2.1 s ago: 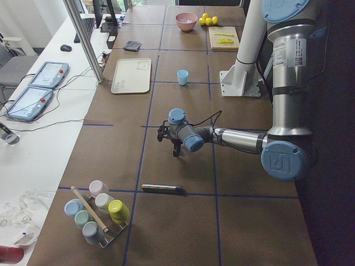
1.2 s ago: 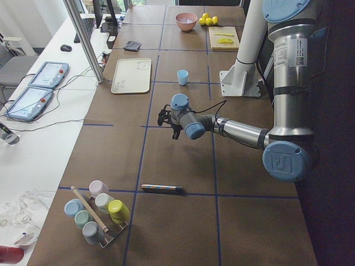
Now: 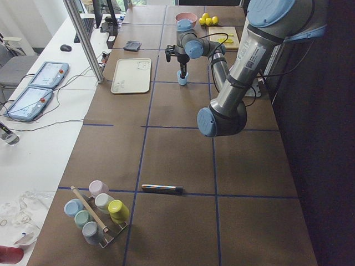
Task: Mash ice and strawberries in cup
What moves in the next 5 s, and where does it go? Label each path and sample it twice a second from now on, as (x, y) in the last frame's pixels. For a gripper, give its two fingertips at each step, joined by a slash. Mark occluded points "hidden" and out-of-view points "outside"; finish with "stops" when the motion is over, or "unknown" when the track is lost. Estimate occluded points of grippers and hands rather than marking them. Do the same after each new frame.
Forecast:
robot's left gripper: (183, 78)/(183, 75) (183, 71)/(183, 68) (182, 71)/(182, 68) (183, 72)/(182, 66) (183, 78)/(182, 69) (172, 96)/(173, 86) (152, 122)/(155, 111) (144, 154)/(148, 141) (149, 180)/(152, 166) (153, 191)/(156, 177) (155, 193)/(158, 182)

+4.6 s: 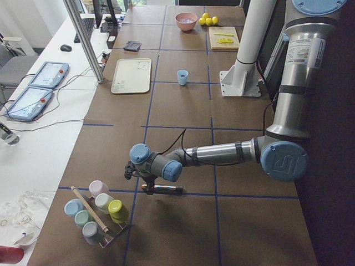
steel muddler with black tip: (162, 188) (162, 188) (162, 188) (162, 188) (161, 187) (161, 185) (153, 167) (143, 143) hidden hidden hidden
robot's left gripper: (153, 192)/(157, 178) (155, 193)/(158, 182) (155, 193)/(157, 182) (155, 193)/(157, 183) (155, 193)/(157, 184) (155, 190)/(156, 185) (148, 172)/(149, 167) (136, 141)/(140, 137) (135, 111)/(139, 109) (143, 73)/(147, 72) (164, 52)/(169, 52)

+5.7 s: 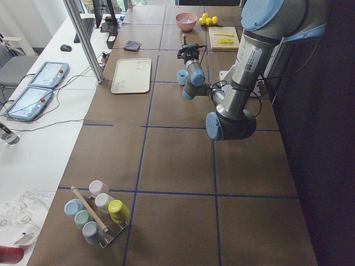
steel muddler with black tip: (185, 52) (183, 57) (181, 62) (181, 65) (182, 65) (181, 65) (180, 64) (177, 60) (177, 59) (174, 64) (166, 77)
robot's left gripper: (183, 47)/(187, 47) (179, 52)/(183, 51) (177, 56)/(181, 55) (179, 58)/(183, 57) (179, 62)/(182, 61) (178, 62)/(182, 61) (177, 58)/(181, 57) (172, 55)/(176, 54) (173, 49)/(176, 48) (172, 59)/(175, 57) (162, 72)/(165, 70)

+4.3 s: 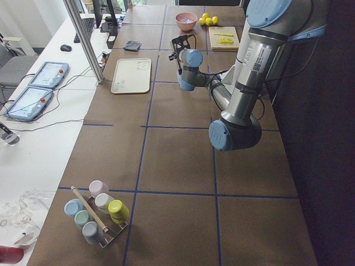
steel muddler with black tip: (177, 58) (169, 72) (165, 90) (167, 115) (170, 141) (173, 155) (176, 167) (179, 179) (181, 179) (180, 180) (177, 182)
robot's left gripper: (173, 54)/(177, 53) (167, 66)/(170, 64) (155, 84)/(159, 81) (150, 109)/(154, 106) (162, 143)/(164, 139) (173, 162)/(174, 158) (172, 175)/(172, 170) (173, 182)/(174, 177) (177, 181)/(177, 177) (174, 183)/(175, 178) (170, 185)/(171, 180)

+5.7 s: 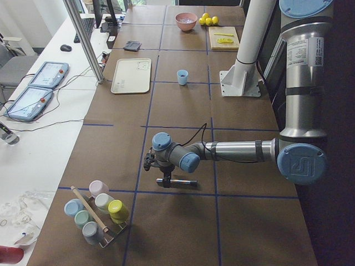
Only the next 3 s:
robot's left gripper: (169, 187)/(171, 171) (168, 181)/(171, 165) (163, 173)/(168, 157) (162, 178)/(167, 161) (168, 186)/(171, 166) stops

